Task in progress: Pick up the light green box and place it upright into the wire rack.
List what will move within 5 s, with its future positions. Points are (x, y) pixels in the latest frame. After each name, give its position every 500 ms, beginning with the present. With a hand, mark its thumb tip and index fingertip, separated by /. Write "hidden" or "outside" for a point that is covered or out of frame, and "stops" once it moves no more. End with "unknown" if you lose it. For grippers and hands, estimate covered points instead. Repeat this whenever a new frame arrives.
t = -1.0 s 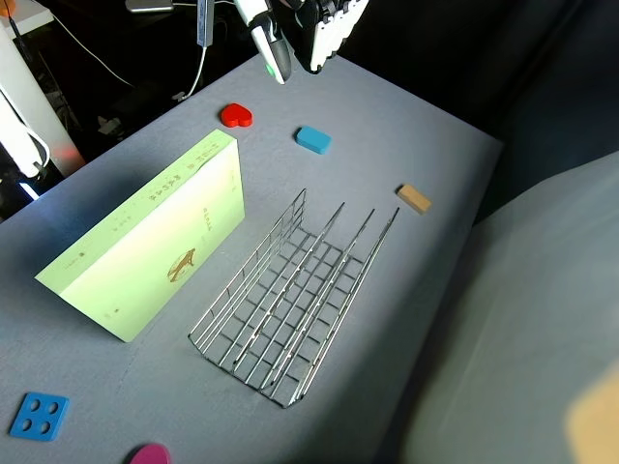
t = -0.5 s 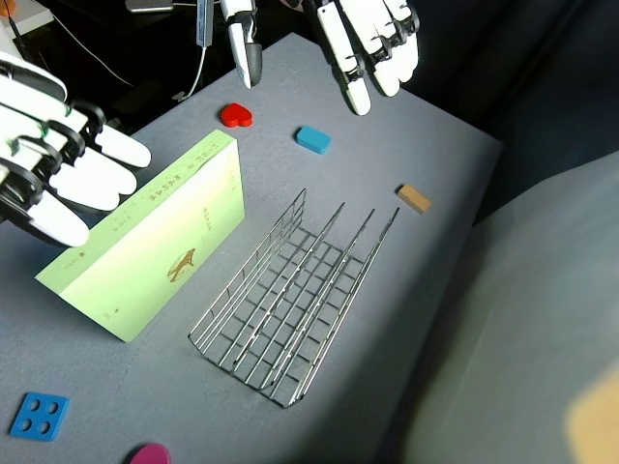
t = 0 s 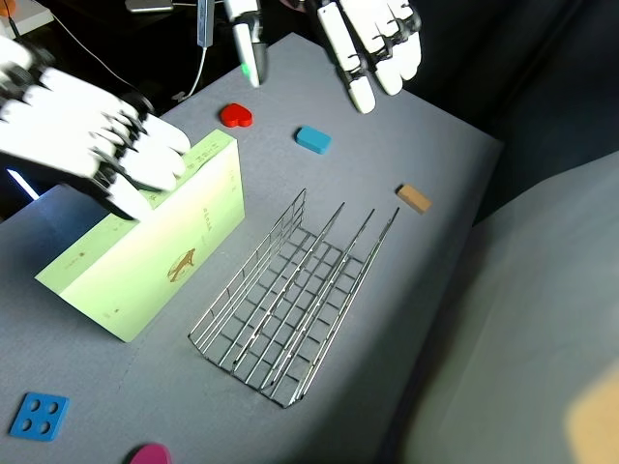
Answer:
light green box: (148, 234) (148, 234) (148, 234) (148, 234) (136, 230) (127, 229) (139, 221) (171, 205) (217, 194) (244, 199) (252, 212)
left white robot hand: (104, 126)/(187, 146) (119, 149)/(206, 173) (134, 172)/(225, 199) (143, 184)/(230, 211) (140, 191)/(195, 209) (134, 189)/(181, 207) (148, 169)/(204, 189) (184, 134)/(249, 153) (230, 119)/(296, 140) (255, 132)/(315, 153) (261, 155)/(315, 173)
right white robot hand: (257, 85)/(368, 110) (272, 83)/(379, 105) (286, 80)/(390, 100) (292, 79)/(394, 98) (293, 79)/(393, 98) (293, 79)/(391, 100) (292, 80)/(389, 101) stops

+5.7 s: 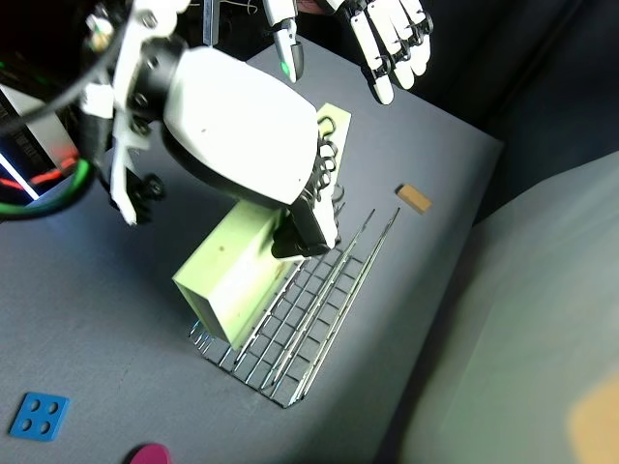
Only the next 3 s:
light green box: (263, 229) (267, 245) (266, 254) (264, 257) stops
left white robot hand: (269, 187)/(315, 201) (272, 206)/(315, 221) (269, 217)/(313, 232) (267, 222)/(311, 239) (261, 219)/(328, 243) (255, 195)/(354, 224) (178, 173)/(278, 212)
right white robot hand: (295, 80)/(387, 102) (295, 80)/(387, 102) (285, 79)/(380, 102) (271, 73)/(370, 96) (256, 72)/(357, 97) (245, 72)/(348, 100) (244, 72)/(349, 99)

